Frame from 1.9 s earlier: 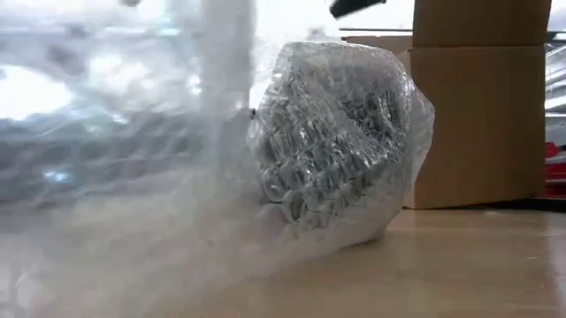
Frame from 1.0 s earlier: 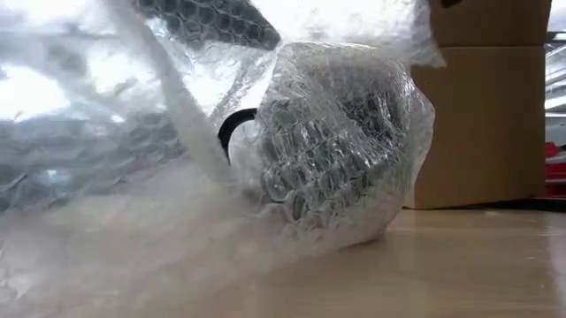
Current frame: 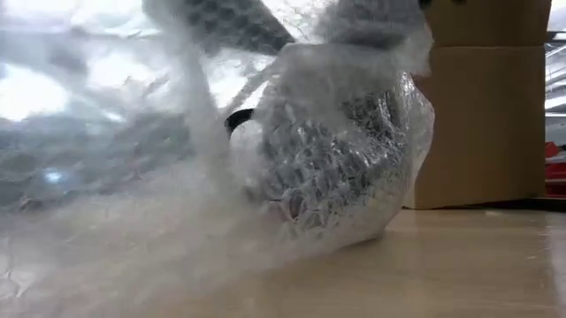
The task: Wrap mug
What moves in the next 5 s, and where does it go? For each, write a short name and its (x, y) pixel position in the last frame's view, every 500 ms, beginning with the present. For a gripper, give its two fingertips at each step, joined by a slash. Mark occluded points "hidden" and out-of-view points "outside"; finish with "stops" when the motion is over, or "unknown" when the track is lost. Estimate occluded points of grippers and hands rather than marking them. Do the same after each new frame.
dark mug: (325, 159) (341, 159) (337, 155) (333, 150) (351, 154) (362, 158) (363, 158) (362, 158) (359, 156) stops
clear bubble wrap sheet: (196, 150) (243, 159) (313, 155) (383, 152) (408, 144) (393, 145) (393, 149) (398, 147) (401, 147) (406, 149) (408, 150)
left gripper: (287, 51)/(295, 42) (203, 23)/(215, 18) (209, 68)/(220, 60) (215, 114)/(224, 102) (259, 103)/(266, 92) (195, 63)/(204, 55) (157, 83)/(168, 76) (190, 71)/(202, 62) (267, 85)/(279, 73) (293, 92)/(303, 78) (293, 92)/(304, 78)
right gripper: (318, 37)/(323, 26) (402, 97)/(429, 119) (384, 88)/(405, 101) (366, 79)/(381, 82) (345, 72)/(358, 72) (324, 51)/(337, 49) (350, 69)/(364, 69) (364, 85)/(377, 85) (359, 85)/(372, 85) (341, 73)/(354, 73) (328, 77)/(342, 77)

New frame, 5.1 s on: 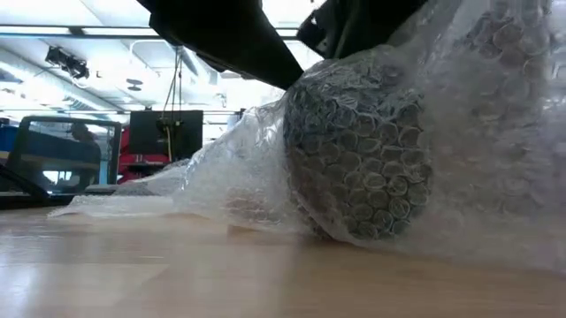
dark mug: (357, 155) (359, 154) (366, 153) (377, 152) stops
clear bubble wrap sheet: (409, 150) (419, 148) (423, 148) stops
left gripper: (293, 92)/(304, 78) (269, 59)/(279, 51) (216, 102)/(225, 95) (236, 121)/(245, 114) (224, 11)/(233, 8) (234, 94)/(242, 87) (199, 122)/(217, 117) (176, 132)/(198, 126) (158, 124)/(185, 120) (153, 108)/(185, 108) (155, 103)/(187, 104)
right gripper: (325, 78)/(340, 78) (358, 100)/(374, 100) (366, 103)/(382, 103) (373, 102)/(389, 102) outside outside outside outside outside outside outside

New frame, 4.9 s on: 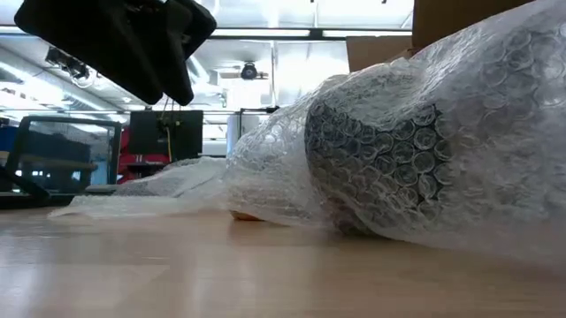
clear bubble wrap sheet: (424, 150) (424, 150) (424, 149) (423, 147) (423, 147) (421, 146) (402, 141) (370, 134) (356, 128) (342, 122) (341, 123)
left gripper: (155, 103)/(187, 104) (155, 99)/(187, 101) (156, 95)/(188, 97) (159, 90)/(192, 93) (160, 88)/(193, 92) (161, 87)/(194, 91) (152, 67)/(189, 70) (133, 34)/(171, 36) (127, 21)/(155, 23) (122, 8)/(139, 10) (134, 15)/(146, 14)

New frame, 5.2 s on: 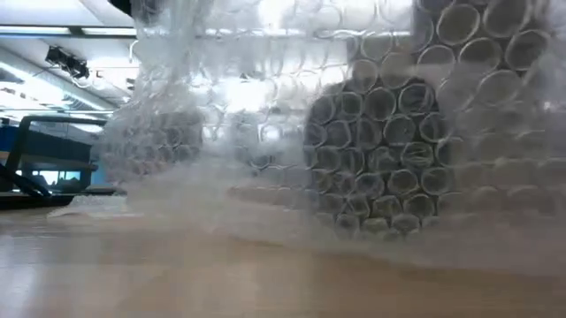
clear bubble wrap sheet: (345, 125) (352, 132) (349, 141) (363, 135) (376, 128) (311, 139) (336, 163) stops
left gripper: (144, 23)/(155, 19) (178, 43)/(195, 41) (184, 53)/(200, 49) outside outside outside (158, 51)/(168, 45) (161, 174)/(181, 167) (141, 214)/(169, 204) (141, 222)/(171, 213) (147, 182)/(162, 176)
right gripper: outside outside outside outside (425, 38)/(438, 44) (328, 58)/(340, 64) (316, 64)/(327, 70) (318, 60)/(330, 66) (318, 58)/(331, 64) (323, 56)/(336, 63) outside

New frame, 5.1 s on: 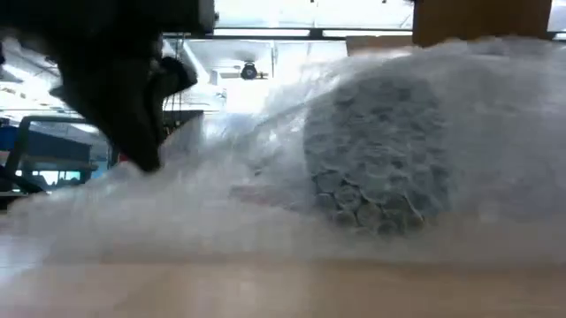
clear bubble wrap sheet: (336, 163) (362, 127) (368, 122) (370, 125) (371, 128) (371, 128) (369, 127) (364, 128) (287, 137) (274, 141) (279, 155)
left gripper: (149, 172)/(160, 166) (206, 56)/(214, 50) outside outside outside outside outside outside outside outside (35, 49)/(49, 40)
right gripper: outside outside outside outside (287, 32)/(297, 39) (386, 35)/(397, 40) (296, 37)/(309, 45) (243, 49)/(256, 58) (272, 12)/(356, 15) outside outside

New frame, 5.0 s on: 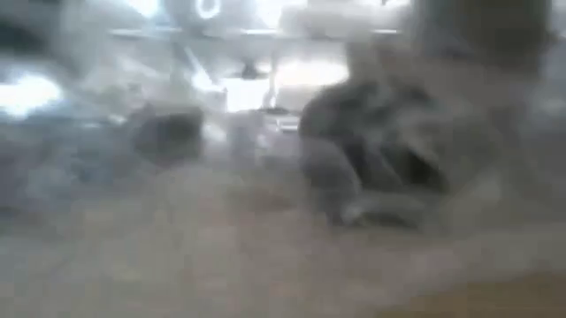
clear bubble wrap sheet: (279, 155) (280, 156) (281, 157) (281, 157) (281, 157) (281, 157) (279, 154) (277, 152) (295, 156) (357, 141) (394, 133)
left gripper: (35, 49)/(49, 40) outside outside outside outside outside outside outside (44, 40)/(62, 31) outside outside

